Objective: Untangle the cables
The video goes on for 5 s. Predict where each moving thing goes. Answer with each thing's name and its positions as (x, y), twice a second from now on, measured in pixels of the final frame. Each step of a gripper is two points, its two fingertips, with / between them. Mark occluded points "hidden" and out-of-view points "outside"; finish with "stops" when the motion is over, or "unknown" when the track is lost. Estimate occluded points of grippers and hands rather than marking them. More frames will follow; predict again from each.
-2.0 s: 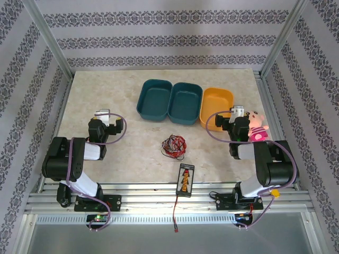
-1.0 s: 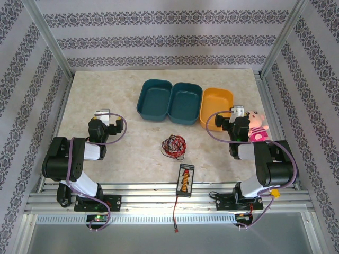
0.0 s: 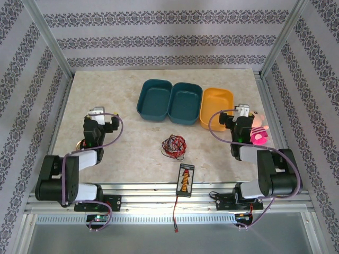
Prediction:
black cable: (173, 146) (173, 146) (173, 146) (173, 146) (173, 147) (168, 147) (162, 147) (156, 148) (156, 147) (155, 146) (156, 141)
black cable: (173, 147) (173, 147) (173, 147) (173, 147) (173, 147) (167, 147) (161, 147) (156, 148) (155, 147) (155, 146) (155, 143)
black cable: (173, 148) (173, 148) (173, 148) (173, 148) (173, 148) (168, 148) (162, 148) (156, 149) (156, 148) (155, 147) (156, 144)
red cable: (176, 146) (176, 146) (176, 146) (176, 146) (176, 146) (170, 147) (164, 147) (158, 148) (158, 147) (158, 146) (158, 143)
red cable: (175, 147) (175, 147) (175, 147) (175, 147) (175, 148) (168, 149) (162, 150) (156, 151) (155, 151) (155, 150) (155, 146)
white cable: (173, 145) (173, 145) (173, 145) (173, 145) (173, 145) (167, 146) (161, 146) (155, 147) (154, 146) (153, 145) (153, 142)
robot's left gripper: (95, 114)/(114, 114) (105, 109)/(123, 109) (140, 131)/(157, 133) (164, 137)/(173, 139) (169, 140)/(169, 140) (156, 134)/(156, 134) (150, 138)/(150, 138) (147, 142)/(149, 142) (148, 141)/(149, 141) (145, 141)/(147, 140) (136, 141)/(140, 140)
robot's right gripper: (226, 110)/(245, 113) (235, 109)/(255, 115) (201, 130)/(220, 130) (193, 136)/(208, 137) (191, 138)/(199, 139) (177, 141)/(184, 141) (168, 141)/(172, 141) (162, 141)/(166, 142) (161, 143)/(164, 144) (161, 142)/(161, 142) (168, 138)/(168, 138)

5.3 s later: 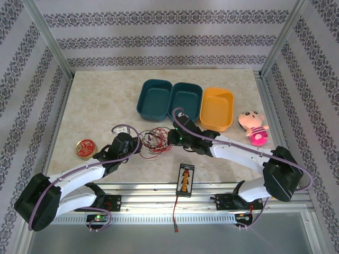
black cable: (156, 139) (165, 137) (170, 133) (168, 126) (171, 121) (179, 118) (172, 115) (170, 113) (179, 113) (183, 114) (170, 111)
black cable: (155, 141) (165, 141) (171, 140) (170, 137) (172, 137) (178, 135) (171, 134) (165, 132) (173, 134) (186, 139) (175, 137)
black cable: (156, 142) (166, 143) (172, 143) (171, 140) (173, 140) (178, 137) (172, 137) (166, 135) (174, 136) (187, 141) (176, 139)
red cable: (159, 141) (168, 143) (175, 144) (177, 142) (178, 141) (183, 140) (178, 140) (171, 139) (177, 142) (191, 149) (181, 143)
red cable: (156, 144) (166, 147) (172, 147) (172, 146) (173, 146) (176, 144) (170, 145) (164, 144) (170, 146) (182, 151) (171, 150)
white cable: (153, 140) (162, 142) (168, 142) (169, 139) (171, 137) (177, 134) (170, 134) (162, 133) (169, 135) (184, 140) (174, 138)
robot's left gripper: (135, 141)/(139, 140) (135, 142)/(141, 141) (145, 137)/(155, 136) (142, 137)/(155, 135) (145, 133)/(157, 133) (152, 132)/(164, 134) (164, 133)/(175, 139) (156, 134)/(163, 135) (150, 138)/(153, 138) (152, 136)/(166, 140) (160, 130)/(174, 139)
robot's right gripper: (170, 136)/(170, 136) (175, 132)/(175, 132) (171, 128)/(171, 128) (169, 115)/(169, 115) (176, 106)/(176, 106) (181, 102)/(181, 102) (174, 102)/(174, 102) (176, 100)/(176, 100) (186, 95)/(186, 95) (184, 95)/(184, 95) (168, 93)/(168, 93)

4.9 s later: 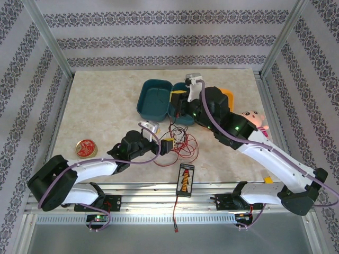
black cable: (173, 112) (162, 108) (163, 104) (168, 96) (180, 89) (202, 81) (220, 83) (221, 87) (218, 92) (217, 100) (217, 107)
black cable: (179, 138) (162, 132) (158, 135) (157, 137) (156, 139) (155, 140) (154, 141) stops
black cable: (180, 140) (163, 135) (159, 138) (159, 139) (158, 141) (158, 142) (158, 143) (157, 143) stops
red cable: (184, 144) (169, 138) (164, 138) (165, 139) (163, 140) (163, 140) (162, 141) stops
red cable: (174, 150) (160, 148) (156, 148) (156, 148) (154, 149) (153, 149) (152, 150) (151, 151) stops
white cable: (177, 138) (160, 135) (154, 138) (152, 139) (150, 141) (149, 141) (148, 142) stops
robot's left gripper: (160, 130)/(173, 139) (158, 129)/(165, 132) (152, 135)/(158, 136) (151, 136)/(155, 137) (150, 138)/(151, 138) (148, 140)/(149, 140) (148, 139)/(149, 139) stops
robot's right gripper: (171, 94)/(171, 94) (161, 91)/(161, 91) (170, 84)/(170, 84) (176, 75)/(176, 75) (196, 66)/(196, 66) (221, 62)/(221, 62) (233, 65)/(233, 65) (242, 62)/(242, 62) (236, 74)/(236, 74) (232, 91)/(232, 91) (218, 104)/(218, 104)

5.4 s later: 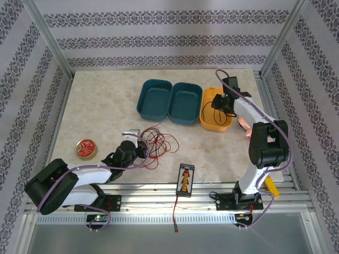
black cable: (152, 142) (152, 142) (152, 142) (152, 142) (152, 142) (152, 142) (153, 140) (154, 134) (154, 125) (157, 111) (176, 99)
red cable: (159, 143) (159, 143) (159, 143) (159, 143) (159, 143) (159, 143) (160, 143) (162, 148) (161, 149) stops
red cable: (149, 152) (149, 152) (149, 152) (149, 152) (149, 152) (149, 152) (149, 153) (148, 157) stops
robot's right gripper: (215, 105)/(222, 107) (215, 96)/(224, 100) (181, 114)/(189, 114) (162, 129)/(170, 127) (158, 133)/(166, 130) (156, 131)/(161, 129) (157, 126)/(157, 126) (159, 120)/(159, 120) (159, 109)/(159, 109) (163, 92)/(163, 92) (180, 83)/(180, 83)

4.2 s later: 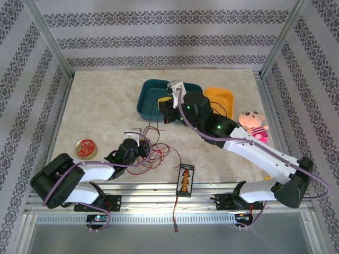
black cable: (155, 121) (159, 104) (187, 96) (209, 94) (217, 100) (217, 104) (216, 107) (215, 110) (215, 112) stops
robot's right gripper: (159, 101)/(159, 101) (166, 89)/(166, 89) (192, 80)/(192, 80) (222, 77)/(222, 77) (229, 82)/(229, 82) (229, 88)/(229, 88) (220, 88)/(220, 88) (223, 92)/(223, 92) (226, 94)/(226, 94) (220, 101)/(220, 101) (217, 97)/(225, 98)

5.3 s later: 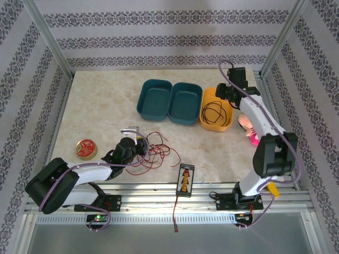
black cable: (158, 145) (158, 145) (158, 145) (158, 145) (157, 145) (158, 140) (159, 132) (161, 124) (166, 113) (174, 100) (182, 88)
red cable: (161, 151) (161, 151) (161, 151) (161, 151) (161, 151) (160, 150) (160, 149) (160, 148) (162, 147) (164, 146) (166, 146)
robot's left gripper: (143, 138)/(146, 138) (138, 135)/(145, 135) (134, 142)/(145, 140) (137, 148)/(144, 146) (139, 150)/(144, 149) (142, 149)/(143, 149) (144, 146)/(145, 146) (151, 137)/(151, 137) (157, 145)/(157, 145) (158, 158)/(158, 158) (156, 161)/(156, 161)
robot's right gripper: (220, 91)/(227, 93) (187, 115)/(194, 115) (172, 138)/(178, 139) (165, 145)/(172, 147) (163, 148)/(168, 151) (158, 144)/(158, 144) (158, 128)/(158, 128) (163, 115)/(163, 115) (172, 100)/(172, 100) (179, 84)/(179, 84) (190, 64)/(190, 64)

